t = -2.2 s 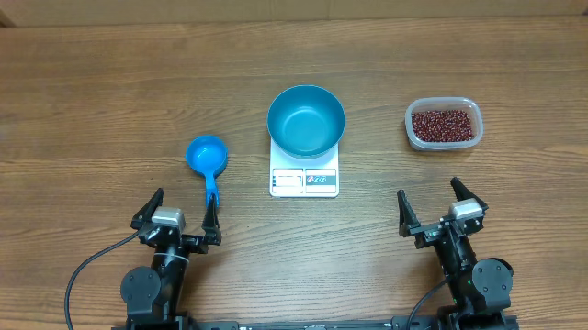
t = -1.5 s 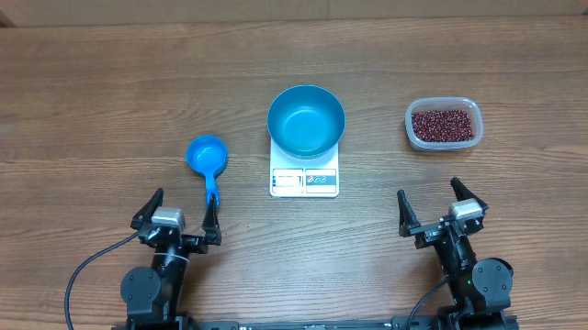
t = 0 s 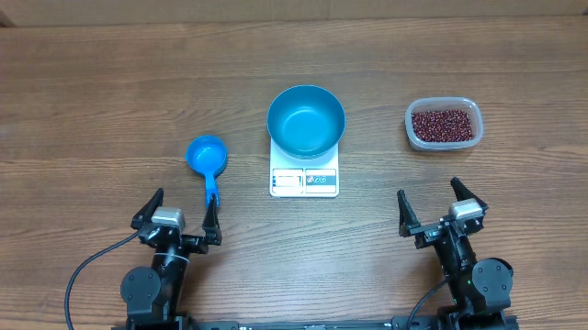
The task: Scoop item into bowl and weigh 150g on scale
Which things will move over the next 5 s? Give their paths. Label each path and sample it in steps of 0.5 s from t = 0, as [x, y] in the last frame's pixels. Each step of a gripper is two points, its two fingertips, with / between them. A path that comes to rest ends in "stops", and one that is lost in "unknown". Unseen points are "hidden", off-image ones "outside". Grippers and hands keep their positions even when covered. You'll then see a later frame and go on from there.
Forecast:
robot's left gripper: [164, 190]/[213, 196] [168, 190]/[215, 196] [191, 200]/[233, 212] [169, 202]/[216, 202] [185, 191]/[225, 180] [184, 189]/[222, 175] [174, 188]/[216, 172] [180, 191]/[219, 176] [189, 192]/[227, 179] [197, 190]/[225, 180] [200, 188]/[223, 179]

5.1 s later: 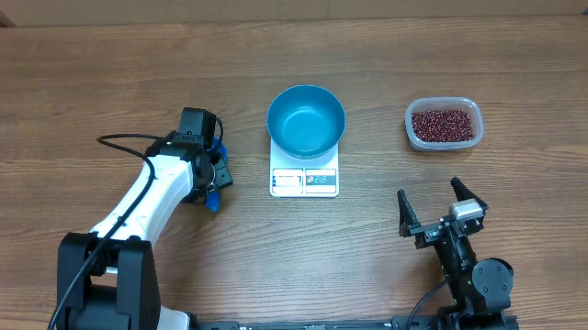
blue measuring scoop: [208, 165] [208, 165] [208, 165] [209, 164] [208, 162] [215, 155] [232, 140] [250, 125] [273, 112] [284, 107] [287, 109]
robot's left gripper: [201, 188]/[222, 179] [204, 190]/[223, 181] [206, 187]/[222, 180] [208, 183]/[220, 178] [211, 182]/[218, 179] [210, 168]/[216, 165] [214, 143]/[220, 141] [236, 141]/[242, 138] [281, 134]/[287, 130] [294, 129]/[299, 126] [298, 130]/[303, 126]
robot's right gripper: [402, 192]/[451, 179] [402, 192]/[451, 179] [402, 192]/[451, 179] [402, 192]/[451, 179] [402, 192]/[451, 179] [402, 192]/[451, 179] [400, 192]/[448, 180] [388, 201]/[394, 202] [385, 210]/[387, 202] [360, 182]/[372, 176] [298, 155]/[321, 153]

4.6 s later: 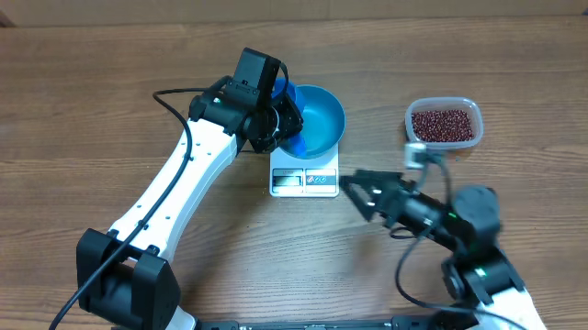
blue measuring scoop: [286, 106] [288, 109] [288, 110] [288, 110] [288, 110] [287, 110] [285, 112] [315, 109] [392, 99] [447, 119] [449, 121]
robot's left gripper: [294, 129]/[299, 126] [300, 130]/[305, 126] [302, 130]/[306, 126] [303, 130]/[307, 125] [303, 130]/[307, 125] [302, 129]/[306, 124] [301, 129]/[305, 124] [292, 126]/[325, 94] [268, 98]/[316, 91] [298, 144]/[299, 144] [301, 179]/[302, 179]
robot's right gripper: [342, 179]/[356, 173] [299, 146]/[321, 146] [307, 139]/[321, 141] [305, 137]/[318, 138] [301, 137]/[313, 138] [300, 134]/[307, 135] [302, 135]/[303, 135] [319, 137]/[319, 137] [406, 130]/[406, 130] [453, 154]/[453, 154] [455, 155]/[455, 155]

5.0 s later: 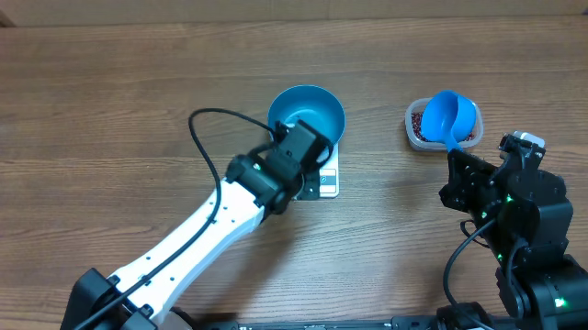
blue measuring scoop: [449, 121] [449, 121] [449, 121] [448, 125] [448, 125] [448, 125] [448, 125] [448, 126] [447, 126] [447, 127] [434, 116]
robot's left gripper: [301, 179]/[302, 179] [310, 186]/[310, 186] [312, 181]/[313, 181] [304, 176]/[304, 176] [309, 174]/[309, 174] [310, 176]/[310, 176] [312, 176]/[312, 176] [311, 177]/[311, 177] [309, 178]/[309, 178] [315, 163]/[315, 163] [302, 121]/[302, 121]
robot's right gripper: [455, 155]/[455, 155] [455, 156]/[455, 156] [455, 156]/[455, 156] [454, 158]/[454, 158] [454, 158]/[455, 158] [454, 158]/[454, 158] [454, 158]/[454, 158] [454, 159]/[454, 159] [454, 159]/[454, 159] [454, 160]/[454, 160] [438, 145]/[438, 145]

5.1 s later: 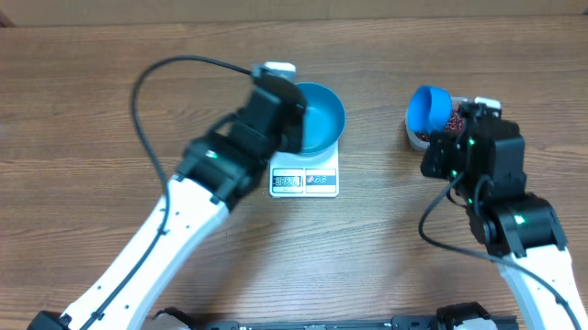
blue measuring scoop: [431, 113] [451, 92] [453, 93] hidden hidden hidden hidden hidden hidden hidden hidden
robot's left gripper: [282, 112]/[282, 112] [250, 104]/[298, 109] [250, 93]/[301, 99] [246, 96]/[297, 101] [256, 111]/[304, 118] [250, 159]/[301, 175] stops
robot's right gripper: [436, 136]/[436, 136] [456, 113]/[456, 113] [455, 114]/[455, 114] [447, 121]/[447, 121] [463, 119]/[463, 119] [462, 116]/[462, 116] [460, 116]/[460, 116] [463, 129]/[463, 129] [459, 136]/[459, 136] [449, 139]/[449, 139] [447, 139]/[448, 139]

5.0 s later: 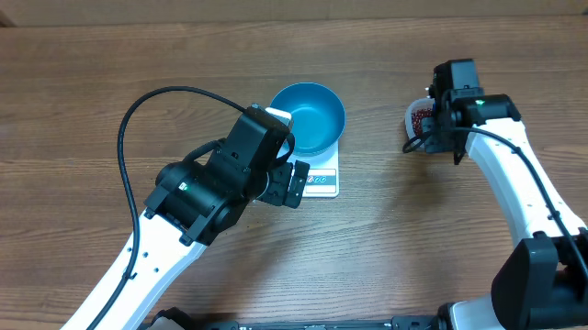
blue measuring scoop: hidden hidden hidden hidden [438, 123] [440, 122] [443, 123] [441, 124] [447, 124] [447, 118] [447, 113]
robot's right gripper: [447, 139]/[448, 139] [443, 144]/[443, 144] [431, 145]/[431, 145] [430, 139]/[430, 139] [437, 136]/[437, 136] [448, 136]/[448, 136] [449, 136]/[449, 136] [445, 140]/[445, 140] [461, 140]/[461, 140] [463, 137]/[463, 137] [452, 128]/[452, 128]

